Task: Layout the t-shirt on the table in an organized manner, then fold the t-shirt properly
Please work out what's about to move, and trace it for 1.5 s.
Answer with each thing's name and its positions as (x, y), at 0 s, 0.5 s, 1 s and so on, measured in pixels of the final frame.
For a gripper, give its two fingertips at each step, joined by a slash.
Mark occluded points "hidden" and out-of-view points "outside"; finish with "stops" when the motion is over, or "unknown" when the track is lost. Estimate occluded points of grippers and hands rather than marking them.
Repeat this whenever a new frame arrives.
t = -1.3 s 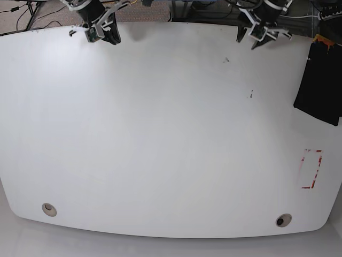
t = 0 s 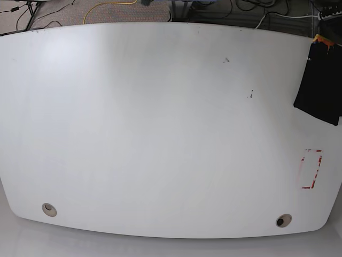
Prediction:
robot's left gripper: outside outside (243, 5)/(234, 4) (243, 9)/(234, 8)

